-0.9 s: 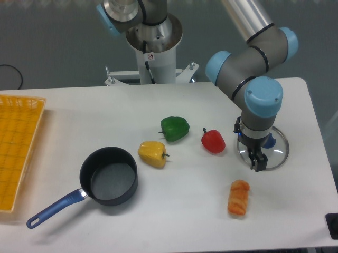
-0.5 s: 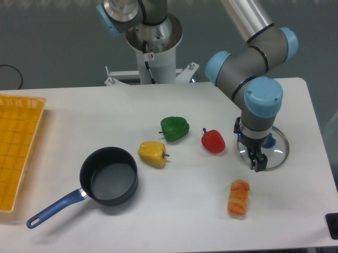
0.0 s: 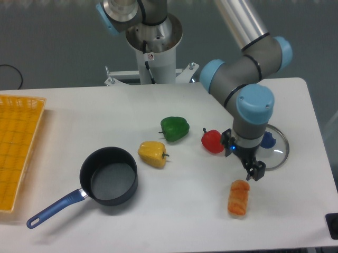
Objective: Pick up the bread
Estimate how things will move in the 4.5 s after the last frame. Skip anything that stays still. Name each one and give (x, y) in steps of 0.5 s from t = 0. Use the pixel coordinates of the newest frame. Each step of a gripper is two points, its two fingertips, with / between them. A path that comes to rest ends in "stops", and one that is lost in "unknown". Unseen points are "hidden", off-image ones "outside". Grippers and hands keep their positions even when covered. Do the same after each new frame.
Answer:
orange-brown bread loaf: (238, 198) (238, 198) (238, 198) (238, 198) (238, 198) (238, 198) (233, 194) (229, 185) (230, 168) (232, 152)
gripper: (249, 176)/(228, 155) (246, 184)/(222, 167) (253, 199)/(227, 183) (252, 201)/(227, 185) (250, 201)/(228, 187) (248, 199)/(233, 190) (243, 194)/(232, 187) (231, 187)/(220, 180) (224, 169)/(214, 160) (242, 148)/(234, 138)

